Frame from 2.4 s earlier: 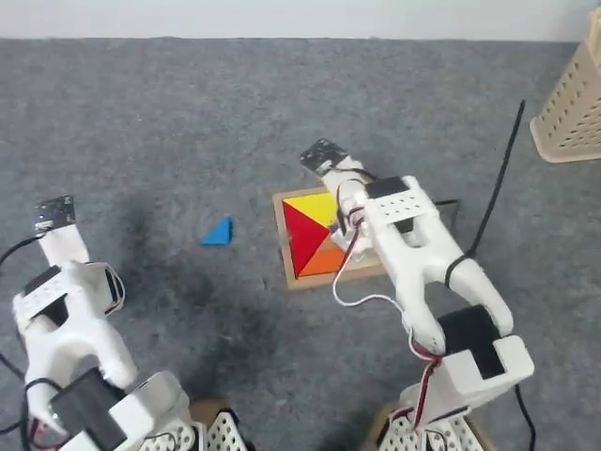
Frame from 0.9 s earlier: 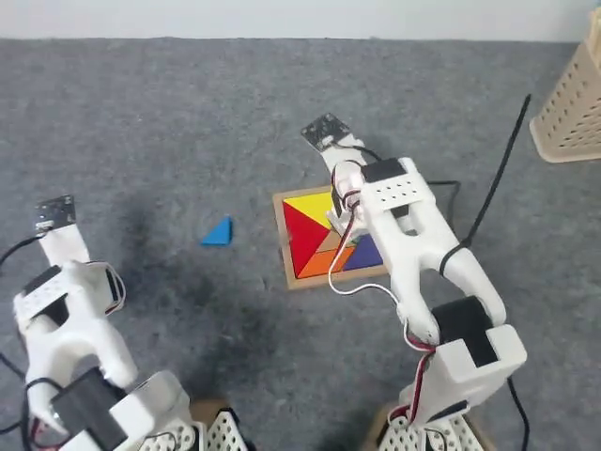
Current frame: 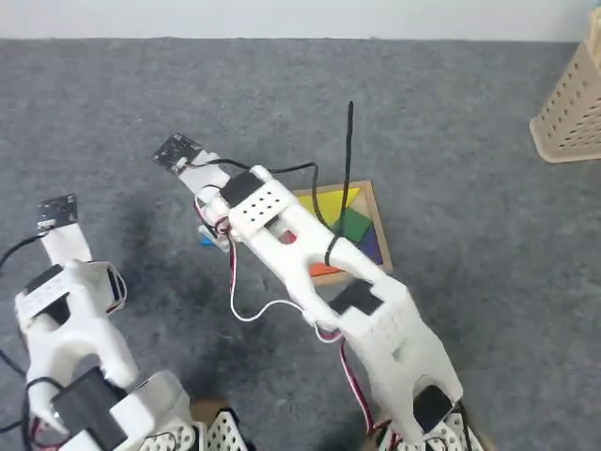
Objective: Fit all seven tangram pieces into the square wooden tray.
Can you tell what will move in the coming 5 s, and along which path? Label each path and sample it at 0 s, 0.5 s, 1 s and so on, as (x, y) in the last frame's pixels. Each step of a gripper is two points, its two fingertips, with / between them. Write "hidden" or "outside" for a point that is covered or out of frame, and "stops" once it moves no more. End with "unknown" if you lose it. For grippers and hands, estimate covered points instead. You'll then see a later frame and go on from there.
right gripper: (224, 230)/(232, 223) (211, 242)/(228, 226) (216, 244)/(233, 228) (224, 234)/(240, 221) (220, 224)/(233, 214) (224, 229)/(235, 220) (230, 239)/(241, 230) (242, 256)/(252, 247) (248, 267)/(258, 256) (250, 270)/(257, 256) (251, 271)/(254, 255)

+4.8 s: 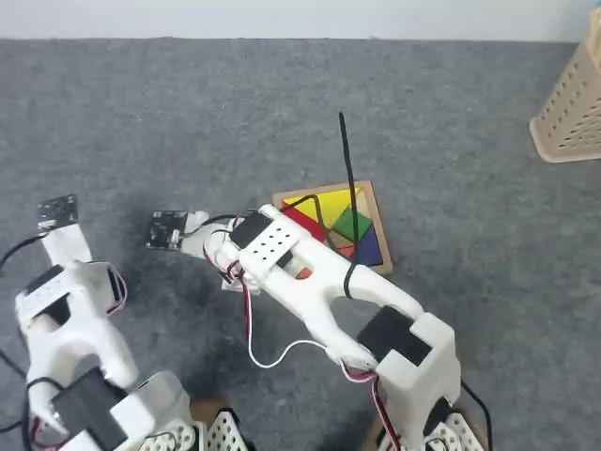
right gripper: (251, 271)/(255, 255) (251, 272)/(252, 255) (250, 271)/(251, 254) (252, 272)/(258, 256) (241, 263)/(247, 247) (255, 261)/(255, 244) (251, 258)/(258, 242) (232, 253)/(243, 240) (227, 259)/(237, 249) (234, 251)/(243, 241) (285, 196)/(297, 189)

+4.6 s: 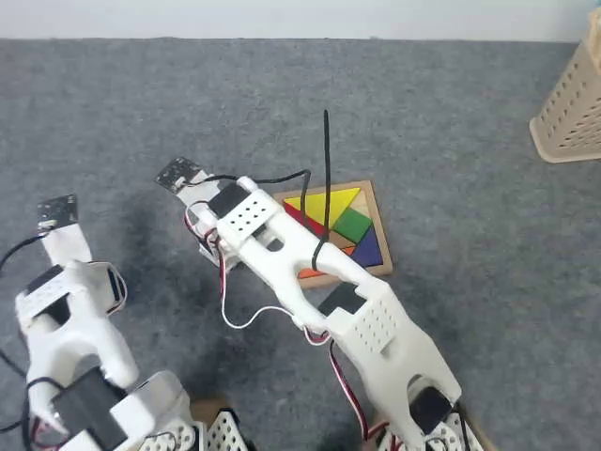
small blue triangle tangram piece: hidden hidden (368, 194) (364, 202) (365, 201) (363, 203) stops
left gripper: (103, 288)/(113, 285) (103, 288)/(113, 285) (103, 288)/(113, 285) (103, 288)/(113, 285) (103, 288)/(113, 285) (103, 288)/(113, 285) (103, 288)/(113, 285) (103, 288)/(113, 285) (103, 288)/(113, 285) (103, 288)/(113, 285) (115, 281)/(125, 278)
right gripper: (235, 249)/(244, 240) (298, 183)/(310, 177) (356, 189)/(369, 185) (353, 197)/(367, 194) (353, 196)/(367, 193) (351, 198)/(366, 194) (349, 200)/(364, 195) (350, 198)/(365, 194) (354, 191)/(369, 187) (359, 185)/(373, 181) (375, 221)/(389, 217)

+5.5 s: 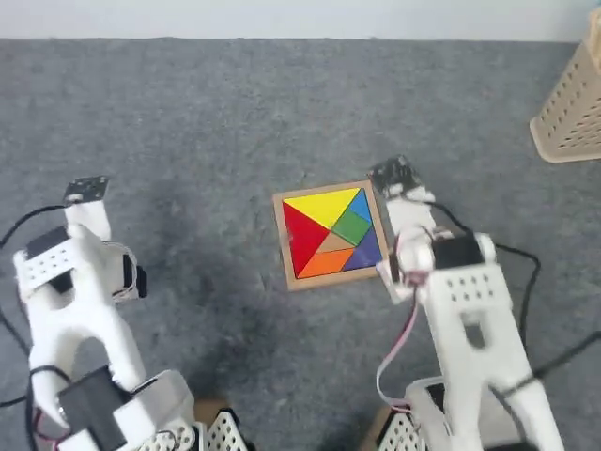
left gripper: (131, 272)/(140, 270) (131, 278)/(140, 276) (131, 284)/(141, 283) stops
right gripper: (394, 268)/(408, 263) (407, 286)/(420, 282) (419, 304)/(431, 301) (439, 312)/(450, 310) stops

